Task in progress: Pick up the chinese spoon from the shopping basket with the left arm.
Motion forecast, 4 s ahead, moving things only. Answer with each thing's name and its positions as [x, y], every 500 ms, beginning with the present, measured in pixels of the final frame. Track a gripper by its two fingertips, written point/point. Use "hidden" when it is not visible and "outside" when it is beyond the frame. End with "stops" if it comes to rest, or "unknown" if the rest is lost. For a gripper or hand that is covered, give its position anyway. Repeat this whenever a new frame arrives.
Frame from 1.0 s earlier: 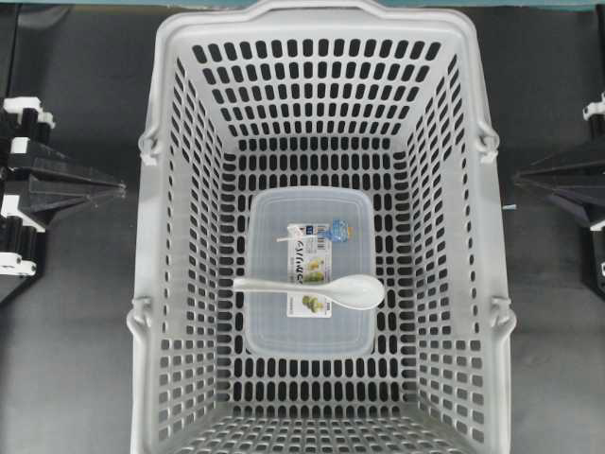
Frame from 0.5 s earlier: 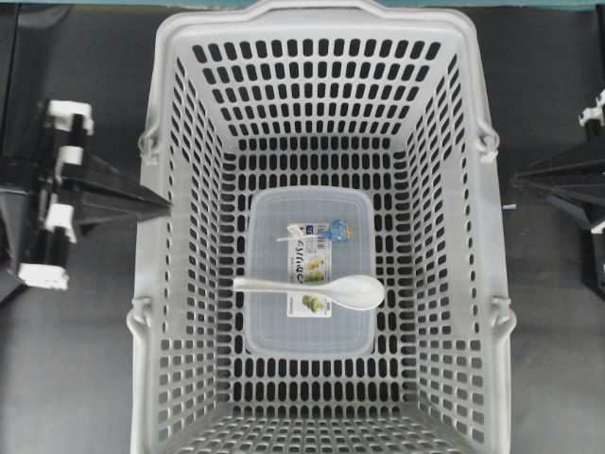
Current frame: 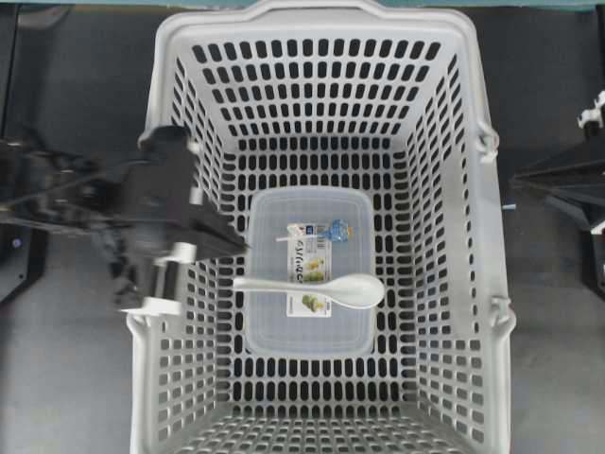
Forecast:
white chinese spoon: [320, 290] [320, 290] hidden hidden [331, 285] [330, 265] [329, 252] stops
left gripper: [247, 245]/[245, 252] [272, 237]/[263, 288] [288, 256]/[280, 301] [293, 274]/[288, 298] [289, 278]/[288, 289] [284, 258]/[285, 270] [281, 245]/[282, 258] stops
right gripper: [512, 176]/[512, 182] [504, 159]/[514, 211] stops

